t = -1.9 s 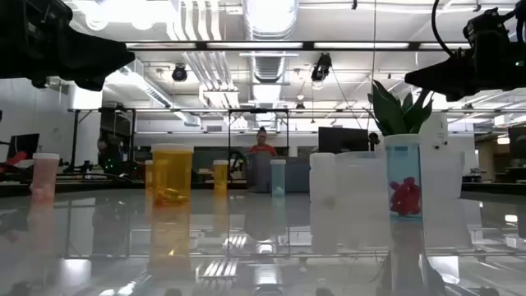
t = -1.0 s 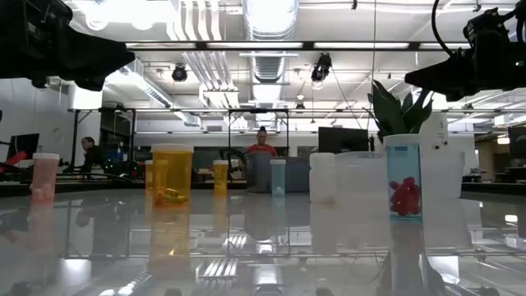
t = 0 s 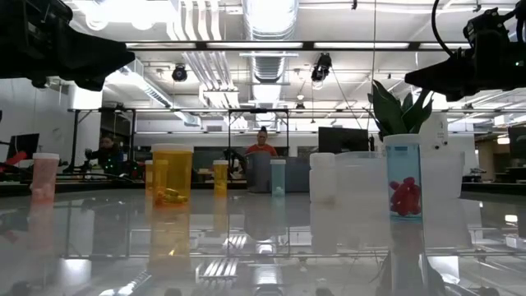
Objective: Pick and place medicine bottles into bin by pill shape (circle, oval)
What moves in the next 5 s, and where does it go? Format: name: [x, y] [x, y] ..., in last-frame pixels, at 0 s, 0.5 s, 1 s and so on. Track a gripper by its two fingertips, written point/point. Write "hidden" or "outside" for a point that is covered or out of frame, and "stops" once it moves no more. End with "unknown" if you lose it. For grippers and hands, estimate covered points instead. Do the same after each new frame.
robot's left gripper: [135, 64]/[128, 58] [135, 64]/[128, 58] [135, 64]/[128, 58] [135, 64]/[128, 58] [135, 64]/[128, 58] [135, 64]/[128, 58] [135, 58]/[128, 51] [131, 27]/[124, 16] [135, 31]/[129, 22] [134, 6]/outside outside
robot's right gripper: [407, 92]/[406, 92] [407, 92]/[406, 93] [407, 92]/[406, 93] [407, 92]/[406, 92] [407, 92]/[406, 93] [407, 92]/[406, 93] [407, 90]/[406, 93] [406, 87]/[406, 91] [406, 87]/[406, 91] [407, 40]/[406, 45] [386, 43]/[386, 47]

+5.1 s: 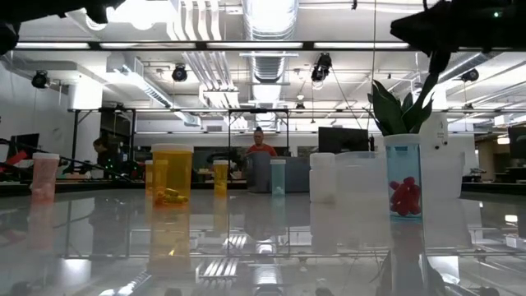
robot's left gripper: outside outside outside outside stops
robot's right gripper: [380, 39]/[380, 43] [345, 19]/[346, 22] [304, 18]/[306, 21] [263, 38]/[265, 40] [216, 73]/[219, 74] [193, 89]/[196, 91] [172, 92]/[177, 96] [146, 132]/[166, 137] [150, 146]/[172, 147] [151, 158]/[173, 156] [156, 158]/[170, 157]

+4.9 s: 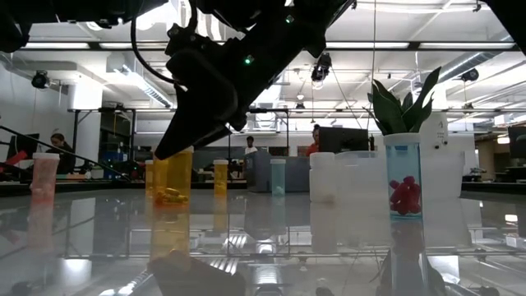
large amber pill bottle: [172, 176] [174, 173] [210, 108] [284, 103] [337, 111] [357, 139] [360, 154] [359, 165] [358, 177] stops
robot's right gripper: [156, 158]/[170, 157] [157, 152]/[171, 152] [199, 89]/[213, 95] [276, 72]/[294, 76] [342, 101]/[361, 104] [347, 129]/[366, 131] [342, 145]/[361, 145] [340, 157]/[359, 157] [336, 151]/[361, 151] [339, 100]/[357, 105] [327, 74]/[335, 80]

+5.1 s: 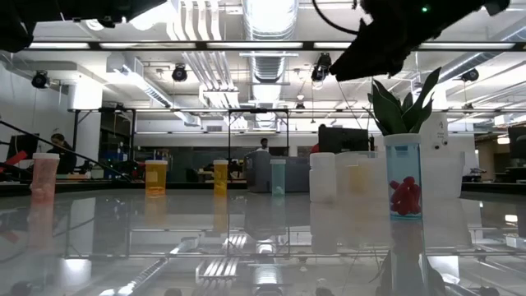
robot's left gripper: outside [180, 14]/[183, 7] [187, 15]/[191, 7] [200, 18]/[205, 11] [225, 22]/[230, 15] [232, 37]/[239, 32] [234, 67]/[240, 61] [216, 124]/[217, 122] [218, 136]/[216, 134] [223, 152]/[223, 154] [222, 164]/[222, 167]
robot's right gripper: [329, 69]/[335, 76] [372, 31]/[369, 42] outside/[401, 12] outside/[419, 9] [430, 13]/[417, 27] [416, 34]/[412, 45] [419, 22]/[416, 33] stops

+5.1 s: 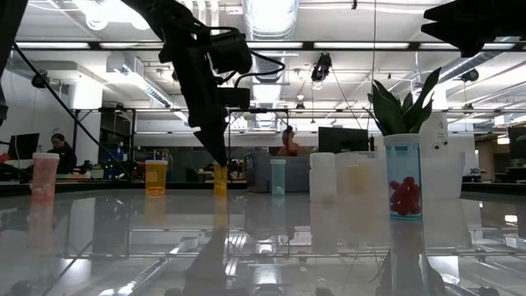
small amber pill bottle: [220, 178] [220, 178] [239, 149] [272, 114] [277, 122] [276, 148] hidden hidden hidden hidden hidden
robot's left gripper: [224, 164]/[224, 166] [222, 165]/[222, 166] [236, 139]/[237, 139] [274, 99]/[276, 98] [271, 102]/[274, 102] [272, 137]/[275, 137] [264, 157]/[267, 158] stops

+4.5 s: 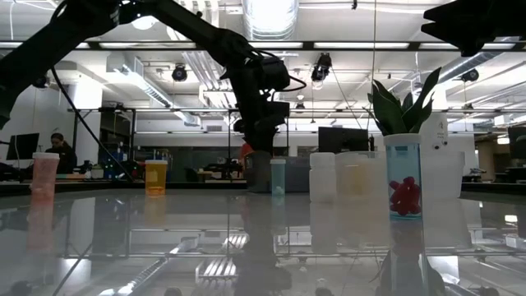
robot's left gripper: [265, 161]/[269, 162] [265, 161]/[268, 162] [263, 156]/[270, 158] [273, 97]/[280, 94] [258, 60]/[255, 51] [210, 49]/[201, 41] [181, 55]/[174, 50] [172, 55]/[165, 50] [166, 63]/[159, 59] stops
robot's right gripper: [418, 26]/[416, 35] [418, 26]/[416, 35] [418, 26]/[416, 35] [418, 26]/[416, 35] [418, 25]/[416, 34] [416, 14]/[413, 31] outside/[389, 12] outside outside/[302, 1] [254, 34]/[267, 42] [249, 74]/[265, 82]

